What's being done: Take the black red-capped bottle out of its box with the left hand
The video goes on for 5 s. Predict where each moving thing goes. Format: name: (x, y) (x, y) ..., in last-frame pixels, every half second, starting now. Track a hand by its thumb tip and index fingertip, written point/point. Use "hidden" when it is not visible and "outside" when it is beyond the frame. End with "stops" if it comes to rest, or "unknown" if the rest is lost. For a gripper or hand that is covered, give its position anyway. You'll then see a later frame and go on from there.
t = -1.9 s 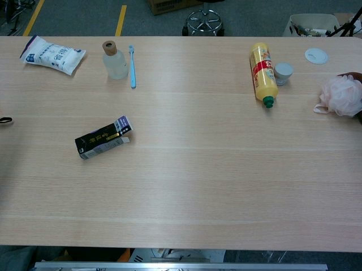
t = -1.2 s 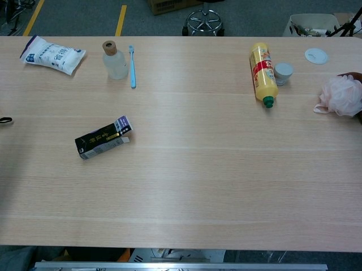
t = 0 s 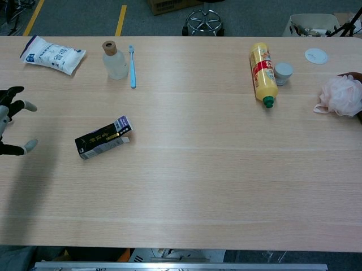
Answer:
left robot hand: (36, 141)/(36, 110) (57, 151)/(51, 125) (72, 158)/(64, 130) (85, 158)/(78, 130) (86, 156)/(79, 128) (83, 153)/(75, 125) (79, 150)/(73, 121) (76, 152)/(76, 122) (80, 151)/(80, 123) (80, 150)/(82, 123) (81, 150)/(84, 125)

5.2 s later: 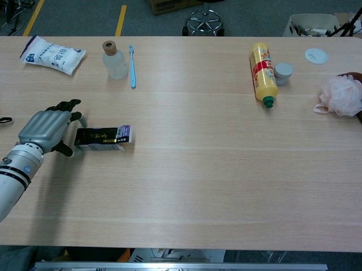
black cardboard box: (103, 138) (103, 138) (103, 138) (102, 138) (102, 138) (96, 132) (85, 122) (70, 110) (54, 108) (49, 96) (54, 101)
black bottle with red cap: hidden hidden hidden hidden hidden hidden hidden hidden (73, 117) (86, 116) (87, 115)
left robot hand: (81, 151)/(85, 126) (83, 148)/(87, 126) (83, 148)/(87, 127) (83, 148)/(85, 128) (81, 147)/(85, 126) (75, 139)/(78, 118) (65, 129)/(71, 106) (48, 116)/(55, 93) (27, 111)/(42, 89) (17, 99)/(35, 77) (26, 105)/(37, 82)

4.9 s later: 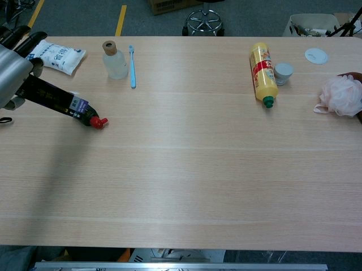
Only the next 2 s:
black cardboard box: (52, 97) (62, 121) (70, 141) stops
left robot hand: (24, 99)/(36, 76) (37, 128)/(44, 104) (41, 140)/(51, 86) (12, 96)/(11, 58) outside

